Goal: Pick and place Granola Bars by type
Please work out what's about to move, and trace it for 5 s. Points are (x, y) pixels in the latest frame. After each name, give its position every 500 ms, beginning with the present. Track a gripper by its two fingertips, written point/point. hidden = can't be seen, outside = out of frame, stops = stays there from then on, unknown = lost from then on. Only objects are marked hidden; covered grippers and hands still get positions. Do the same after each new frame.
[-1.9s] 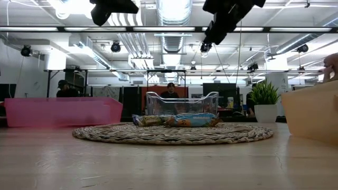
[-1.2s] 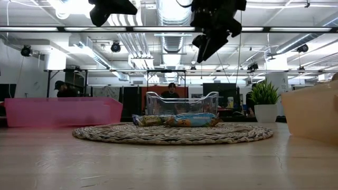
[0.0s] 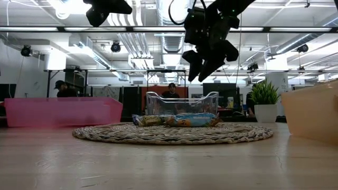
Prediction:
red and teal granola bar: hidden hidden hidden hidden hidden hidden hidden (198, 115) (192, 103) (179, 89) (150, 58)
robot's left gripper: (131, 10)/(131, 10) (131, 10)/(131, 10) (131, 10)/(131, 10) (131, 10)/(131, 10) (130, 11)/(130, 11) (130, 11)/(130, 11) (130, 11)/(130, 11) (130, 11)/(130, 11) (131, 8)/(131, 8) (117, 8)/(117, 8) (100, 10)/(100, 10)
robot's right gripper: (199, 81)/(190, 81) (202, 90)/(193, 90) (203, 92)/(191, 89) (199, 105)/(187, 101) (200, 116)/(187, 113) (201, 123)/(188, 120) (198, 123)/(191, 122) (196, 120)/(193, 119) (190, 104)/(188, 103) (176, 91)/(174, 91) (142, 51)/(142, 52)

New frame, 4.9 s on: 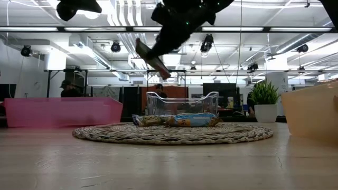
red and teal granola bar: (153, 59) (138, 51) (127, 54) (115, 56) (106, 59) (106, 61) (103, 72) (101, 74) (103, 85) hidden hidden
robot's left gripper: (102, 10)/(102, 10) (97, 9)/(97, 9) (96, 12)/(96, 12) (91, 17)/(91, 17) (78, 15)/(78, 15) (74, 12)/(74, 12) stops
robot's right gripper: (147, 59)/(147, 59) (132, 46)/(133, 48) (117, 44)/(118, 47) (104, 45)/(106, 48) (101, 54)/(102, 56) (105, 57)/(106, 59) (101, 72)/(102, 74) (99, 72)/(100, 74) (101, 80)/(104, 86) (98, 81)/(105, 93) (87, 48)/(93, 64)

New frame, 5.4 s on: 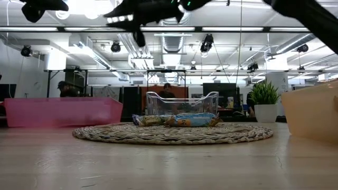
robot's left gripper: (75, 12)/(75, 12) (85, 8)/(85, 8) outside outside (155, 13)/(160, 1) (163, 50)/(167, 42) (153, 86)/(157, 84) (150, 107)/(154, 108) (148, 117)/(151, 118) (145, 124)/(148, 125) (145, 123)/(147, 124)
robot's right gripper: (103, 19)/(105, 26) outside outside outside stops

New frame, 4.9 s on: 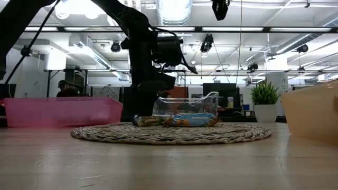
dark blue and silver granola bar: (151, 120) (158, 102) (163, 90) (165, 81) (167, 76) (166, 82) (165, 84) (166, 98) hidden hidden hidden
robot's left gripper: (145, 124)/(146, 125) (148, 109)/(149, 110) (160, 82)/(161, 82) (162, 77)/(164, 76) (166, 77)/(169, 75) (166, 84)/(169, 83) (166, 85)/(170, 83) (163, 92)/(169, 89) (162, 94)/(172, 89) (172, 74)/(176, 72) (173, 37)/(173, 37)

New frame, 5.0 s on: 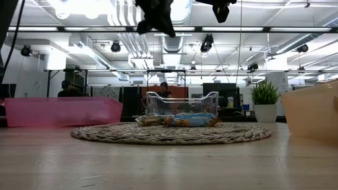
robot's left gripper: (173, 37)/(173, 37) (168, 1)/(168, 1) outside outside outside stops
robot's right gripper: outside outside (192, 5)/(192, 5) (197, 14)/(197, 22) (213, 25)/(211, 35) (212, 27)/(208, 38) (208, 58)/(201, 65) (210, 94)/(202, 97) (208, 110)/(200, 111) (210, 127)/(202, 126) (208, 126)/(202, 126)

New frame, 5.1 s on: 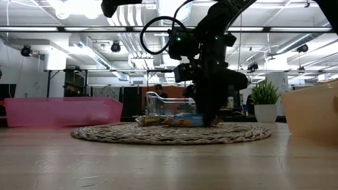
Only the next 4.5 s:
light blue and orange granola bar: (191, 120) (196, 106) (225, 42) (287, 10) (337, 22) hidden hidden hidden hidden hidden
robot's right gripper: (207, 126)/(203, 126) (215, 110)/(213, 111) (232, 46)/(231, 48) (308, 5)/(307, 10) outside outside outside outside (318, 16)/(320, 21) (274, 16)/(274, 16)

